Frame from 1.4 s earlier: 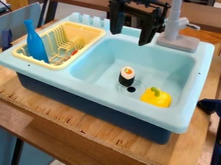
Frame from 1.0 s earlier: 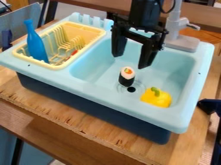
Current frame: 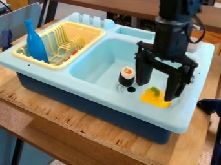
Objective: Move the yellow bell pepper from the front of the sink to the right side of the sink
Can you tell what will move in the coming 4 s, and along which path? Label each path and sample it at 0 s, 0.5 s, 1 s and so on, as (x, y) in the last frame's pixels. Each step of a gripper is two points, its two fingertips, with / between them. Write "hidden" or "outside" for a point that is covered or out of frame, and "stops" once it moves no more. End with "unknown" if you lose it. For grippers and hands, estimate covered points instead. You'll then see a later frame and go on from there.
yellow bell pepper: (155, 103) (157, 96) (158, 89) (160, 83) (165, 80) (169, 77) (174, 74) (175, 74) (175, 73)
black robot gripper: (142, 85)/(169, 101) (146, 79)/(166, 90) (151, 73)/(163, 79) (156, 68)/(162, 70) (161, 65)/(166, 67) (166, 63)/(171, 65) (171, 60)/(176, 62) (165, 48)/(179, 54) (161, 41)/(181, 49)

